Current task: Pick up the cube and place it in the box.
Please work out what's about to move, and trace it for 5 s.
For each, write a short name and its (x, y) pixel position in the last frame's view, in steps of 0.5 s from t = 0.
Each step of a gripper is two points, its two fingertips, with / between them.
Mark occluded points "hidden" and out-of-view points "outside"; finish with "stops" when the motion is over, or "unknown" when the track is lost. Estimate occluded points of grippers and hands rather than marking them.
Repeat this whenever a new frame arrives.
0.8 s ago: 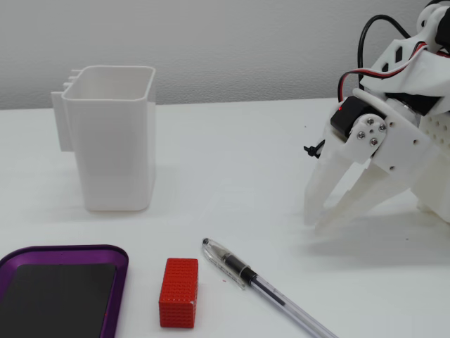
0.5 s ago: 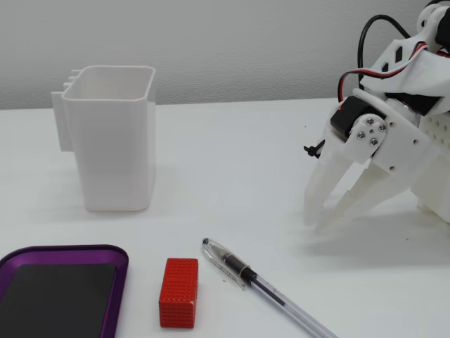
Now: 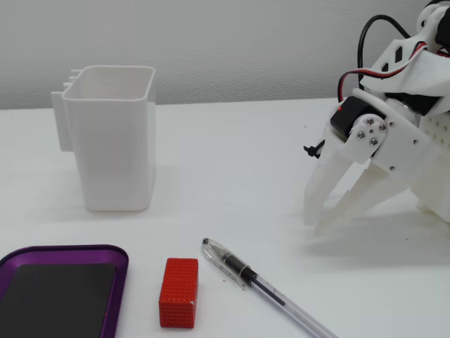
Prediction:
red cube: (179, 292) (179, 292) (179, 292) (179, 292) (195, 283) (211, 274) (100, 184) (60, 222) (49, 266) (8, 318) (8, 318)
clear ballpoint pen: (269, 291) (269, 291) (269, 291) (269, 291) (287, 285) (304, 279) (307, 278) stops
white robot gripper: (309, 224)/(317, 230) (292, 133)/(302, 144) (216, 193)/(273, 198) (140, 254)/(243, 252) (163, 267)/(241, 262) (186, 280)/(239, 271) (65, 181)/(131, 189) (26, 221)/(92, 228) (16, 267)/(79, 271) (23, 232)/(86, 247) (207, 7)/(251, 49)

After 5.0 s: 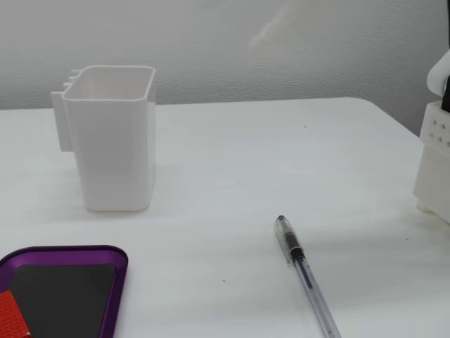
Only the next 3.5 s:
white robot gripper: (207, 7)/(251, 49) (245, 81)/(275, 111) (282, 156)/(300, 174) (311, 215)/(319, 225) stops

